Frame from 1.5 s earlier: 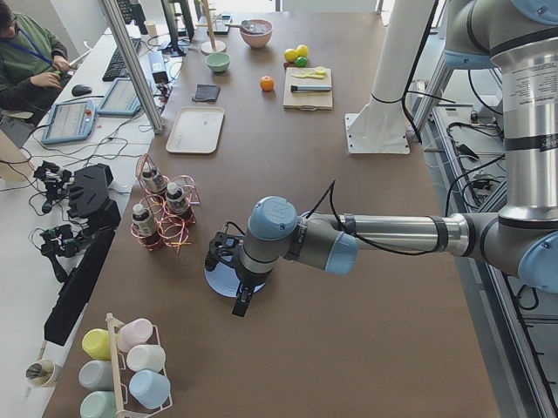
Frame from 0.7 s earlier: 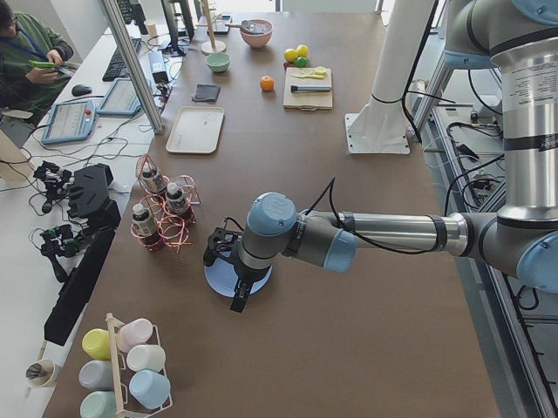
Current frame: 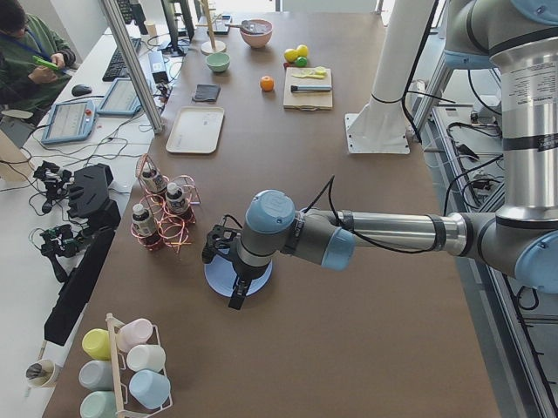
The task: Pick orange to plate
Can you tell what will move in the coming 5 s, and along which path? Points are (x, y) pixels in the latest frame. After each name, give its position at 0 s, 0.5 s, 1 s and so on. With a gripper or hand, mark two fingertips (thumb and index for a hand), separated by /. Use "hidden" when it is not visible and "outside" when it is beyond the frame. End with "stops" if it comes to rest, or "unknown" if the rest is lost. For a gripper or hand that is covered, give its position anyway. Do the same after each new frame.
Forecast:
green handheld tool: (46, 64) (47, 60) (47, 57) (48, 57) (48, 58) (47, 61) (47, 65) (47, 70) (46, 75) stops
human hand on the left: (51, 70)/(58, 76) (50, 68)/(55, 74) (49, 66)/(53, 73) (51, 66)/(54, 72) (51, 66)/(54, 72) (49, 66)/(53, 72) (48, 67)/(51, 73) stops
robot's left gripper: (234, 304)/(245, 273) (233, 302)/(244, 271) (233, 301)/(244, 270) (234, 298)/(245, 268) (236, 295)/(248, 265) (226, 289)/(240, 260) (218, 307)/(233, 278) (221, 309)/(234, 281) (221, 308)/(231, 280) stops
robot's right gripper: (271, 3)/outside (271, 3)/outside (272, 3)/outside (272, 4)/outside (272, 3)/outside (272, 3)/outside (270, 4)/outside (265, 11)/(266, 6) (262, 15)/(263, 10) stops

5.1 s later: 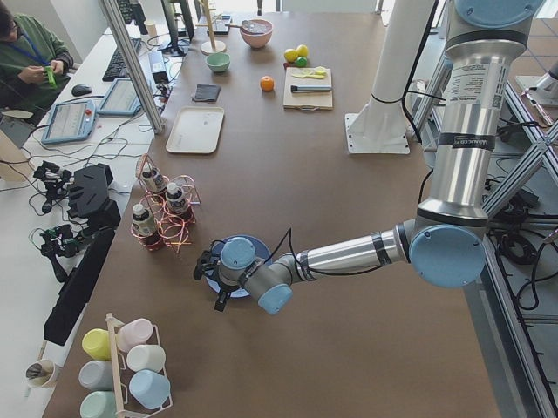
blue plate: (238, 266) (243, 263) (249, 259) (253, 237) (255, 200) (259, 164) (265, 151) (272, 137) (279, 124) stops
green handheld tool: (51, 76) (48, 74) (46, 72) (43, 70) (39, 69) (36, 67) (38, 67) stops
robot's left gripper: (221, 304)/(231, 280) (227, 309)/(237, 285) (235, 302)/(239, 292) (240, 279)/(241, 276) (238, 241)/(239, 240) (250, 189)/(250, 188) (258, 153)/(258, 152) (272, 138)/(272, 137) (283, 141)/(283, 140) (284, 143)/(283, 137) (280, 142)/(278, 123)
robot's right gripper: (259, 17)/(260, 12) (259, 17)/(259, 11) (258, 17)/(259, 11) (258, 17)/(259, 10) (258, 17)/(258, 11) (257, 23)/(257, 17) (252, 42)/(255, 35) (253, 60)/(258, 52) (253, 73)/(258, 66) (254, 76)/(258, 69) (258, 82)/(262, 74)

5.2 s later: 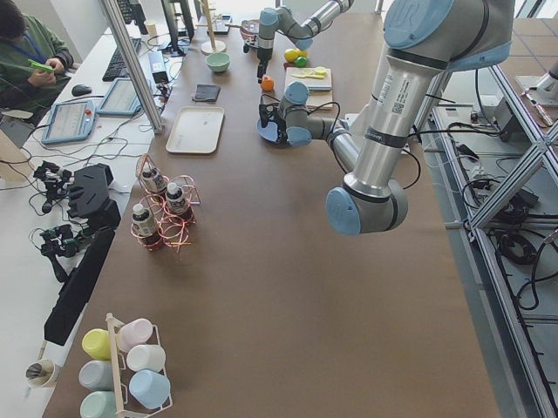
orange: (267, 84) (267, 84) (267, 84) (267, 84) (264, 81) (270, 93) (277, 107) (280, 115) (283, 124) stops
robot's left gripper: (278, 142)/(275, 123) (276, 142)/(274, 123) (273, 142)/(271, 123) (272, 143)/(270, 123) (269, 143)/(267, 123) (241, 153)/(246, 134) (220, 159)/(228, 140) (220, 177)/(226, 157) (219, 184)/(226, 163) (219, 184)/(226, 164) (217, 204)/(226, 184)
robot's right gripper: (259, 84)/(263, 76) (260, 87)/(264, 77) (261, 89)/(264, 80) (263, 91)/(266, 82) (260, 87)/(262, 80) (260, 93)/(262, 85) (272, 113)/(273, 105) (281, 127)/(280, 118) (280, 132)/(280, 123) (279, 129)/(280, 119) (278, 107)/(280, 96)

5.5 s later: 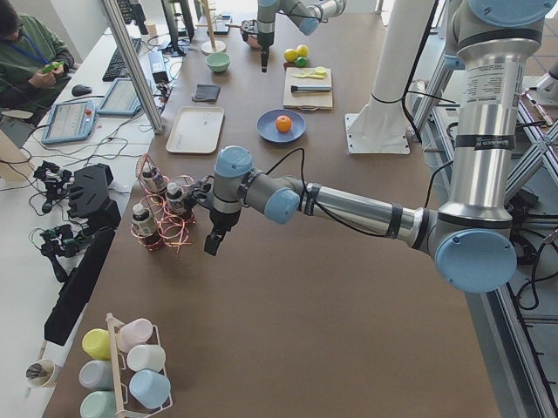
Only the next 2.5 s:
robot's left gripper: (212, 253)/(227, 232) (218, 284)/(232, 257) (225, 285)/(237, 257) (228, 288)/(239, 259) (237, 303)/(246, 272) (238, 304)/(246, 273)
robot's right gripper: (264, 73)/(265, 63) (257, 35)/(256, 26) (260, 6)/outside (271, 5)/outside (274, 7)/outside (275, 7)/(276, 1)

